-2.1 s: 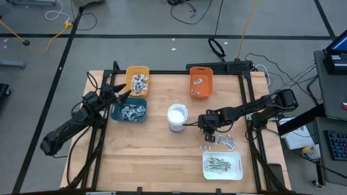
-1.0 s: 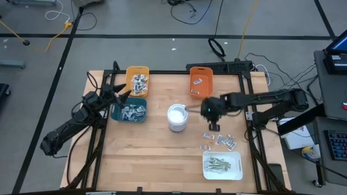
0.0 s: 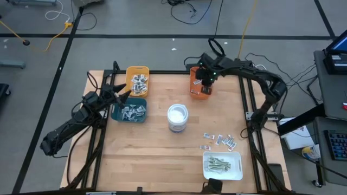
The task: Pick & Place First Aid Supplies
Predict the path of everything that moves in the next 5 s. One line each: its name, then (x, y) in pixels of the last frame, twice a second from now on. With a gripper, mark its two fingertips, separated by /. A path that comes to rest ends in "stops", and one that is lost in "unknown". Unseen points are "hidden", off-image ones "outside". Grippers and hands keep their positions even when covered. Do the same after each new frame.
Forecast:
robot's right gripper: (202, 82)/(202, 82) (199, 86)/(199, 85) (198, 88)/(199, 82) (202, 91)/(204, 85) (204, 102)/(208, 97) (207, 123)/(209, 116) (206, 136)/(208, 129) (206, 138)/(207, 131) (206, 135)/(206, 134) (207, 133)/(207, 133) (210, 127)/(210, 127)

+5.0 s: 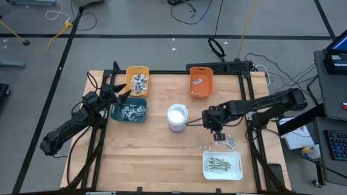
robot's right gripper: (210, 127)/(210, 127) (206, 109)/(206, 109) (205, 74)/(205, 74) (201, 81)/(201, 81) (198, 85)/(198, 84) (201, 88)/(204, 81) (203, 104)/(206, 97) (201, 126)/(204, 119) (201, 139)/(203, 130) (203, 147)/(202, 139) (203, 149)/(200, 142)

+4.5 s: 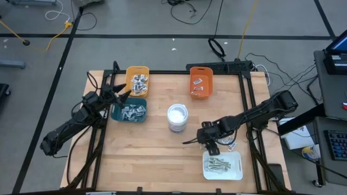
small white sachet: (205, 147) hidden hidden hidden hidden hidden hidden (197, 82) hidden hidden (200, 86)
robot's right gripper: (203, 147)/(202, 139) (203, 149)/(200, 142) (202, 148)/(200, 143) (201, 145)/(201, 145) (209, 137)/(209, 137) (207, 123)/(207, 123) (201, 92)/(201, 92) (200, 70)/(200, 70) (198, 79)/(198, 79) (196, 82)/(198, 79) (201, 76)/(207, 74)

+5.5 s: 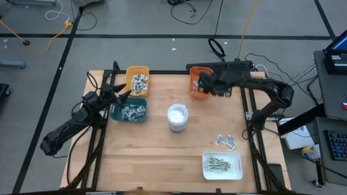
small white sachet: (219, 140) (219, 140) (219, 140) (219, 140) (218, 140) (218, 140) hidden hidden (202, 83) hidden hidden
robot's right gripper: (210, 90)/(217, 91) (213, 119)/(220, 121) (216, 131)/(223, 133) (216, 135)/(223, 136) (215, 135)/(218, 136) (213, 130)/(213, 130) (214, 120)/(214, 120) (210, 101)/(210, 101) (202, 78)/(202, 78) (197, 85)/(197, 85) (196, 88)/(197, 86)

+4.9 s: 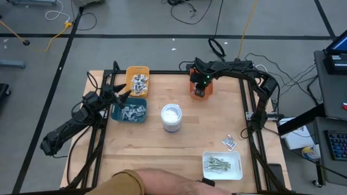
small white sachet: (226, 140) (226, 140) (226, 140) (226, 140) (226, 140) (226, 140) (226, 140) (225, 141) (224, 140) (222, 125) hidden
robot's right gripper: (196, 88)/(197, 86) (198, 85)/(203, 81) (205, 85)/(213, 85) (210, 101)/(217, 103) (219, 123)/(227, 126) (224, 131)/(232, 133) (222, 134)/(230, 136) (222, 136)/(227, 137) (223, 133)/(224, 133) (214, 118)/(214, 118) (205, 105)/(205, 104)

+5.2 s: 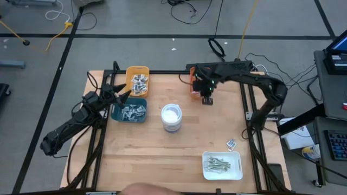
robot's right gripper: (201, 95)/(201, 95) (200, 77)/(200, 77) (196, 81)/(196, 81) (196, 86)/(196, 83) (201, 82)/(209, 78) (208, 97)/(217, 99) (217, 121)/(226, 124) (226, 131)/(235, 134) (224, 134)/(233, 138) (225, 137)/(229, 138) (221, 134)/(221, 134)

